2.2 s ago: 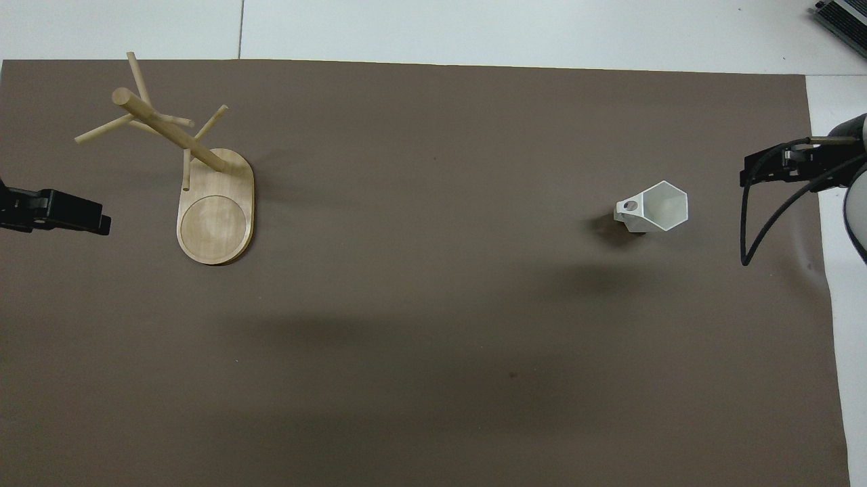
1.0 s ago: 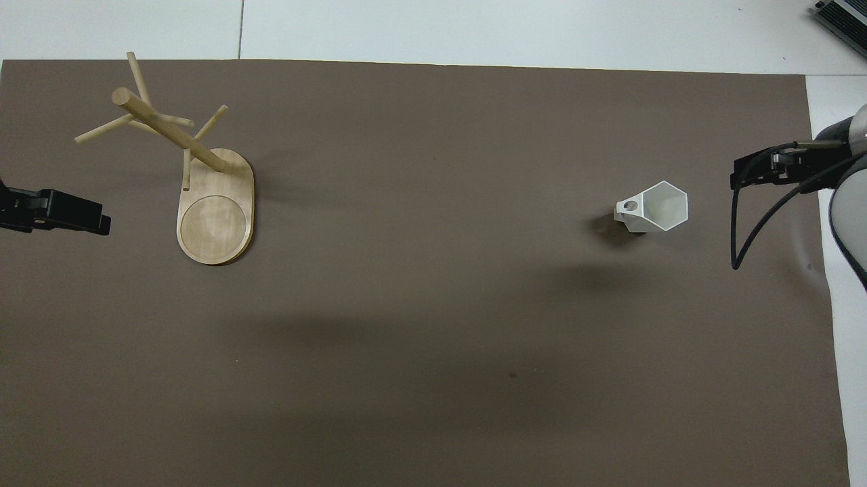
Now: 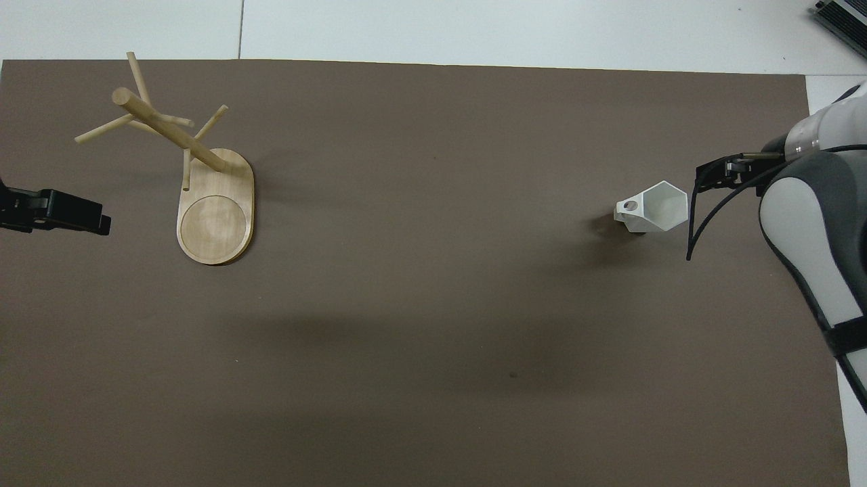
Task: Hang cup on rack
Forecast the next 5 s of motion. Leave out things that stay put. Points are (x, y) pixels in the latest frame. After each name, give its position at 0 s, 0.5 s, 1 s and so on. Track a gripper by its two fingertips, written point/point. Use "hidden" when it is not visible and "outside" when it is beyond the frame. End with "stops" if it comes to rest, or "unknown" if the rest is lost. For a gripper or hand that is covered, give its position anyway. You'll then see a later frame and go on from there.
white hexagonal cup: (653, 207) (653, 207) (653, 207) (653, 207) (652, 205) (652, 195) (652, 175) (606, 157) (520, 150) (451, 147) (397, 144)
robot's left gripper: (101, 225)/(28, 223) (101, 225)/(28, 223) (101, 225)/(28, 223) (101, 225)/(28, 223) (101, 225)/(28, 223) (101, 225)/(28, 223) (101, 225)/(28, 223) (101, 225)/(28, 223) (101, 225)/(28, 223) (110, 227)/(37, 224) (129, 197)/(62, 221)
robot's right gripper: (755, 189)/(698, 186) (732, 189)/(679, 187) (714, 193)/(664, 190) (704, 198)/(657, 195) (685, 198)/(661, 197) (674, 196)/(669, 196) (690, 181)/(685, 181) (636, 158)/(630, 158) (559, 146)/(553, 147) (483, 138)/(478, 140) (428, 145)/(424, 147)

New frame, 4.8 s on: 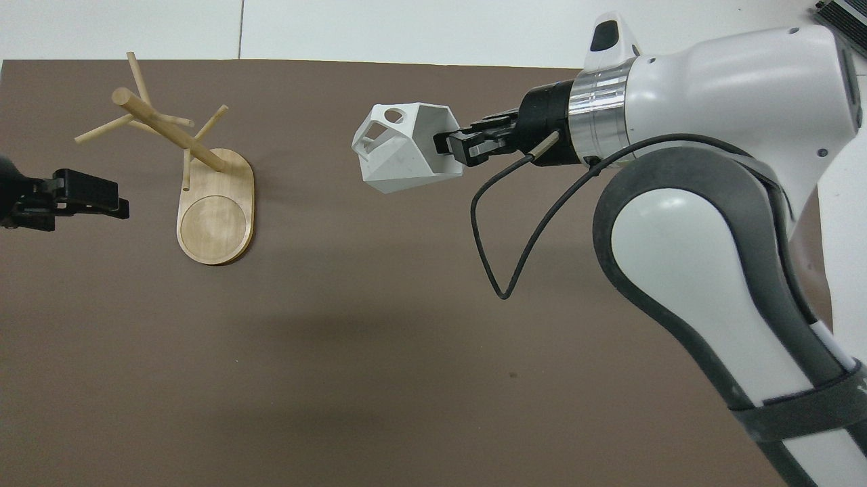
white hexagonal cup: (409, 146) (371, 141) (332, 138) (313, 148) (306, 156) (306, 158) (306, 157) (306, 157) (306, 157) (305, 155) (300, 150)
robot's left gripper: (118, 210)/(47, 221) (159, 158)/(109, 210) (179, 94)/(164, 173) (201, 96)/(208, 174) (246, 135)/(250, 212) (257, 151)/(261, 225) (266, 143)/(273, 215) (277, 140)/(285, 211) (293, 151)/(300, 206) stops
robot's right gripper: (444, 142)/(440, 144) (407, 143)/(403, 145) (370, 140)/(366, 142) (356, 147)/(351, 149) (347, 154)/(342, 156) (347, 156)/(342, 158) (347, 156)/(342, 158) (347, 156)/(342, 158) (348, 152)/(343, 154) (347, 153)/(341, 155) (349, 149)/(321, 156)

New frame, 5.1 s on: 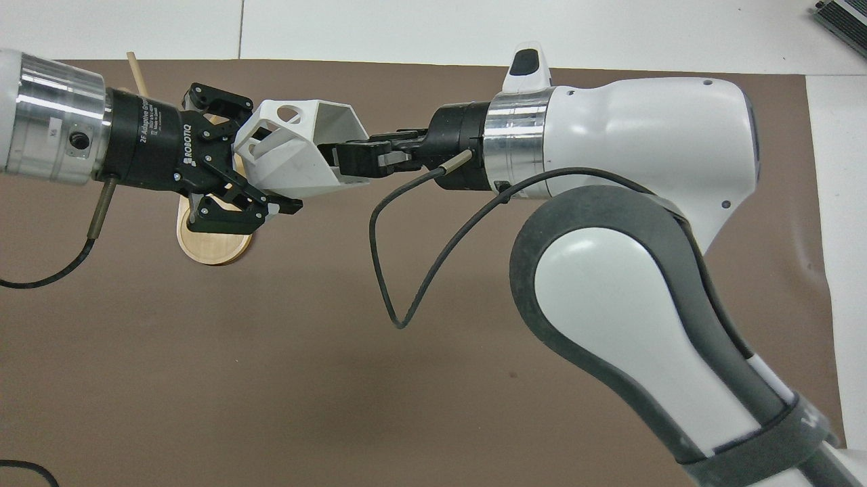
white hexagonal cup: (299, 149) (299, 147) (290, 138) (278, 120) (264, 122) (250, 145) (223, 139) (211, 137) (203, 137) (191, 143) (190, 135)
robot's left gripper: (288, 147)/(295, 201) (287, 146)/(295, 201) (274, 140)/(285, 192) (254, 130)/(279, 170) (241, 138)/(272, 168) (227, 166)/(258, 187) (204, 163)/(238, 181) (192, 163)/(227, 177) (186, 162)/(221, 176) (173, 170)/(209, 182) (170, 175)/(207, 192)
robot's right gripper: (353, 148)/(323, 156) (382, 143)/(330, 155) (406, 134)/(355, 130) (471, 116)/(429, 93) (557, 148)/(507, 134) (649, 177)/(590, 170) (707, 183)/(643, 180) (750, 177)/(681, 181) (742, 179)/(676, 187) (795, 181)/(727, 184) (828, 184)/(759, 182)

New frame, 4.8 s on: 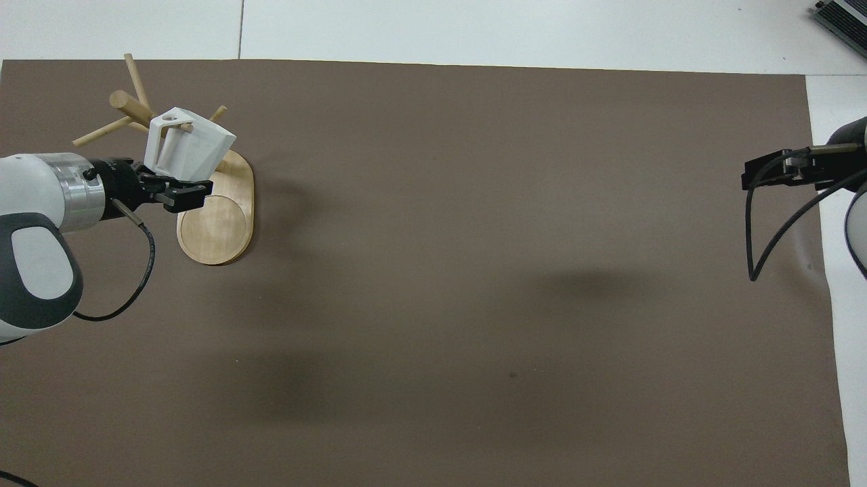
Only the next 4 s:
white hexagonal cup: (188, 145) (191, 123) (193, 130) stops
robot's left gripper: (171, 170)/(206, 184) (156, 176)/(202, 199) (136, 187)/(181, 224) (158, 185)/(185, 248) (164, 173)/(156, 244) (145, 171)/(99, 224) (125, 180)/(52, 197) (93, 208)/(12, 204) (78, 240)/outside
robot's right gripper: (816, 182)/(747, 182) (842, 186)/(773, 182) (862, 187)/(791, 185) stops

